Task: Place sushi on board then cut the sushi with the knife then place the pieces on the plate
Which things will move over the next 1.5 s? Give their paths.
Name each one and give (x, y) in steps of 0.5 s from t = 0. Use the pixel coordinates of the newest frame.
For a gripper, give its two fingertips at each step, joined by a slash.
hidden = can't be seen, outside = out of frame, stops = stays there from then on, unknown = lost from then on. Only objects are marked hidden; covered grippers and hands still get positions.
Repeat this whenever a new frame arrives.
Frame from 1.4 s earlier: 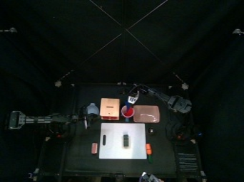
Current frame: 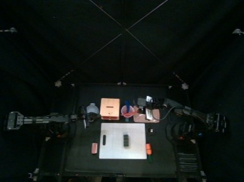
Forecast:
red plastic knife: (134, 112) (133, 122) (131, 127) (129, 129)
robot's left gripper: (100, 116)/(100, 116) (101, 118)/(101, 123) (108, 123)/(108, 131) (114, 127)/(113, 136)
robot's right gripper: (138, 113)/(138, 112) (138, 124)/(138, 123) (138, 127)/(138, 126) (134, 131)/(134, 130)

